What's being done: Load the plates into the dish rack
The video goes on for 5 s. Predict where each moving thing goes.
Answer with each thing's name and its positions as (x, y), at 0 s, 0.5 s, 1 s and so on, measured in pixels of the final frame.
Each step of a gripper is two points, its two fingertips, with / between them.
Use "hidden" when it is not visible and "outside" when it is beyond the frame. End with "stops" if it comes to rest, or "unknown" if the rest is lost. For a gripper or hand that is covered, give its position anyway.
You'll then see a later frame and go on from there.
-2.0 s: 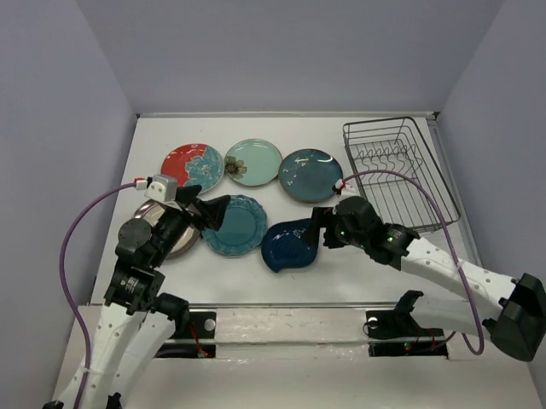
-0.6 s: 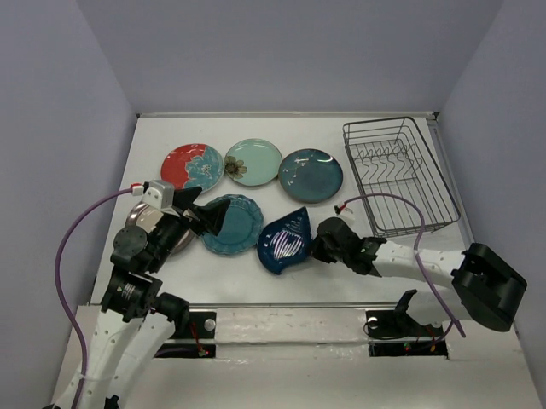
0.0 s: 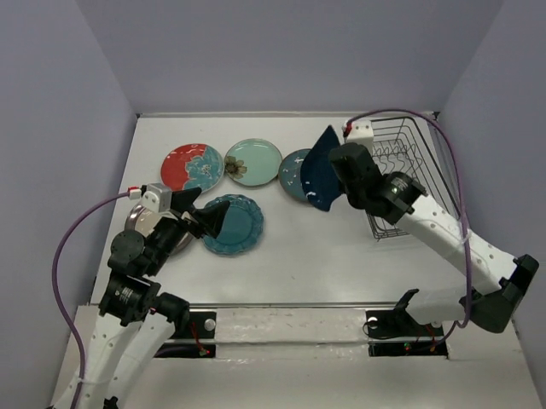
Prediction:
dark blue leaf-shaped plate: (322, 170) (396, 143) (406, 130) (417, 135) (415, 136) (406, 146) (404, 151) stops
robot's left gripper: (201, 188)/(228, 200) (203, 194)/(229, 210) (211, 204)/(235, 224) (209, 206)/(234, 225) (208, 206)/(233, 225) (208, 206)/(233, 225) (213, 206)/(238, 224) (214, 202)/(241, 215) (184, 194)/(215, 196) stops
robot's right gripper: (351, 171)/(352, 171) (418, 130)/(419, 130) (431, 131)/(431, 131) (434, 128)/(434, 128) (433, 127)/(434, 127) (420, 141)/(420, 140) (402, 148)/(422, 138) (370, 127)/(395, 126) (259, 223)/(278, 224) (247, 224)/(255, 229) (256, 226)/(256, 227)

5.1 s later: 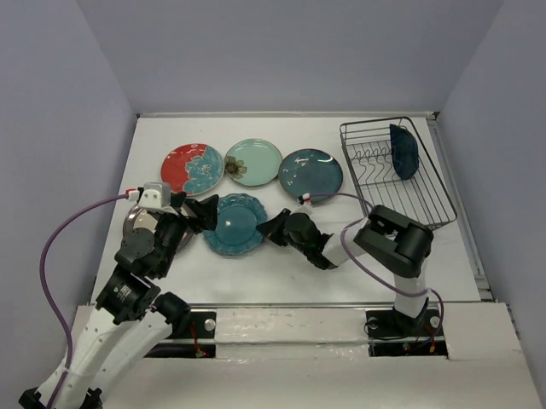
teal scalloped plate: (235, 224) (294, 181) (407, 101) hidden (404, 134) (402, 141) (401, 149) stops
robot's left gripper: (186, 192)/(217, 194) (183, 192)/(213, 195) (184, 192)/(214, 197) (186, 193)/(216, 199) (188, 193)/(217, 200) (188, 194)/(217, 201) (188, 194)/(217, 201) (187, 194)/(217, 200) (180, 191)/(211, 192) (149, 195)/(180, 185) (156, 193)/(186, 185)
robot's right gripper: (258, 226)/(259, 226) (306, 173)/(307, 173) (423, 103)/(424, 103) (412, 112)/(413, 112) (415, 122)/(416, 121) (416, 128)/(417, 128) (410, 145)/(412, 145) (399, 127)/(427, 126) (273, 159)/(282, 156) (211, 223)/(224, 225) (186, 220)/(195, 224)

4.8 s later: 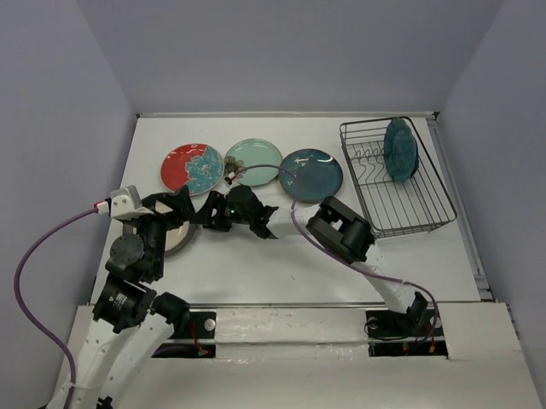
cream plate with metallic rim: (160, 226) (164, 228) (181, 233) (304, 154) (370, 125) (386, 135) (390, 141) (392, 145) stops
robot's left gripper: (155, 193)/(185, 185) (156, 193)/(187, 185) (156, 193)/(186, 185) (153, 194)/(183, 187) (158, 193)/(188, 189) (161, 194)/(191, 190) (162, 194)/(192, 191) (165, 193)/(195, 188) (219, 191)/(245, 189) (263, 203)/(278, 197) (280, 192)/(292, 184)
robot's right gripper: (191, 221)/(203, 225) (183, 221)/(188, 223) (206, 229)/(206, 229) (309, 158)/(310, 158) (393, 116)/(394, 116) (402, 116)/(402, 116) (405, 128)/(406, 128) (404, 145)/(405, 145) (386, 146)/(413, 149) (384, 136)/(411, 143) (355, 166)/(377, 169)

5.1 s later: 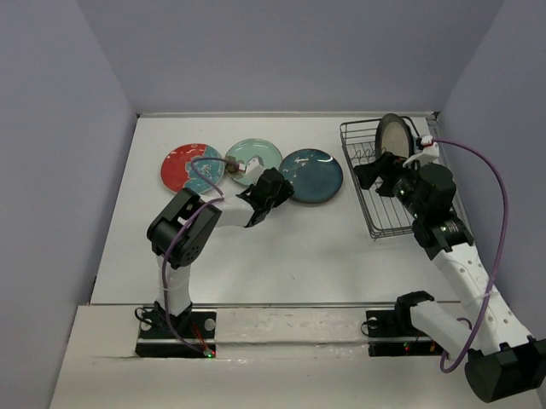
dark teal plate with white blossoms: (311, 176) (305, 180) (290, 190) (284, 188) (285, 194) (298, 182) (363, 147) (386, 140) (386, 147) (385, 150) (384, 151)
robot's left gripper: (281, 192)/(291, 185) (290, 182)/(291, 181) (270, 193)/(270, 193) (254, 185)/(254, 185) (255, 196)/(255, 196) (234, 186)/(253, 182) (196, 193)/(224, 192) (205, 198)/(233, 201) (204, 195)/(231, 199) (211, 195)/(238, 198) (235, 204)/(256, 199)
robot's right gripper: (354, 167)/(376, 170) (347, 169)/(367, 171) (339, 173)/(358, 173) (320, 186)/(338, 185) (303, 198)/(316, 197) (311, 192)/(311, 192) (385, 141)/(386, 141) (403, 138)/(405, 138) (398, 142)/(400, 142) (395, 153)/(397, 154) (381, 145)/(407, 151)

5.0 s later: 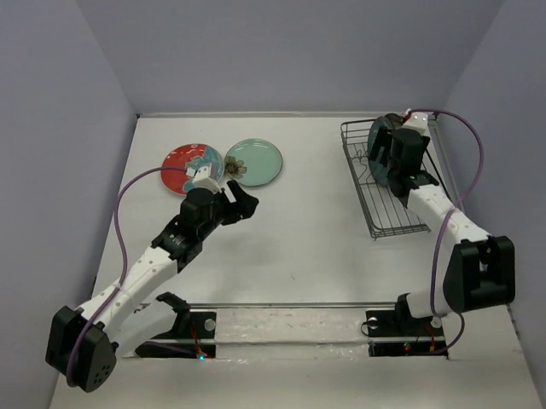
mint green flower plate: (253, 162) (253, 162) (253, 162) (258, 158) (255, 173) (261, 176) (272, 189) (282, 187) (368, 127) (386, 130) (380, 136)
robot's left gripper: (235, 204)/(256, 199) (227, 194)/(243, 183) (233, 187)/(243, 177) (244, 174)/(245, 173) (235, 181)/(235, 181) (234, 186)/(234, 186) (243, 197)/(243, 197) (230, 186)/(245, 181) (200, 184)/(226, 184) (195, 189)/(224, 191) (195, 189)/(224, 192)
robot's right gripper: (381, 145)/(407, 151) (378, 139)/(405, 145) (363, 152)/(388, 155) (352, 157)/(375, 157) (320, 168)/(339, 166) (298, 184)/(316, 185) (291, 186)/(301, 187) (310, 175)/(310, 175) (392, 124)/(394, 124) (399, 129)/(400, 129) (390, 136)/(391, 136)

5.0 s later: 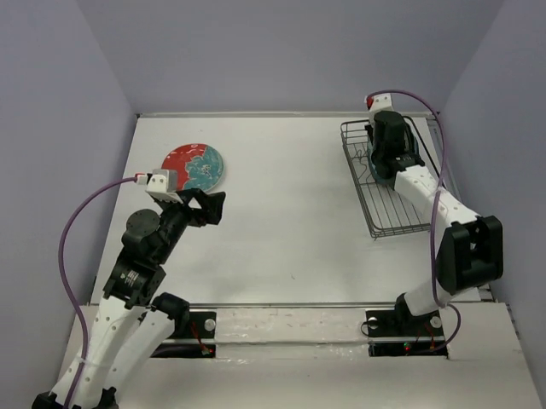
mint green flower plate: (380, 136) (378, 152) stops
red plate with teal flower: (192, 169) (192, 169) (192, 169) (192, 169) (192, 169) (195, 169) (214, 176) (250, 193) (271, 204) (299, 181) (377, 137)
robot's left gripper: (195, 189)/(224, 192) (201, 192)/(229, 191) (201, 195)/(222, 183) (195, 200)/(208, 179) (179, 203)/(188, 182) (179, 184)/(180, 183) (194, 192)/(194, 192) (223, 199)/(223, 198) (237, 205)/(237, 205) (225, 185)/(239, 181) (208, 190)/(232, 194)
robot's right gripper: (391, 134)/(392, 134) (386, 146)/(392, 146) (369, 136)/(396, 140) (322, 169)/(345, 166) (317, 181)/(338, 176) (312, 186)/(332, 181) (298, 187)/(318, 185) (288, 182)/(307, 182) (282, 187)/(289, 187) (316, 163)/(316, 163) (396, 123)/(397, 123)

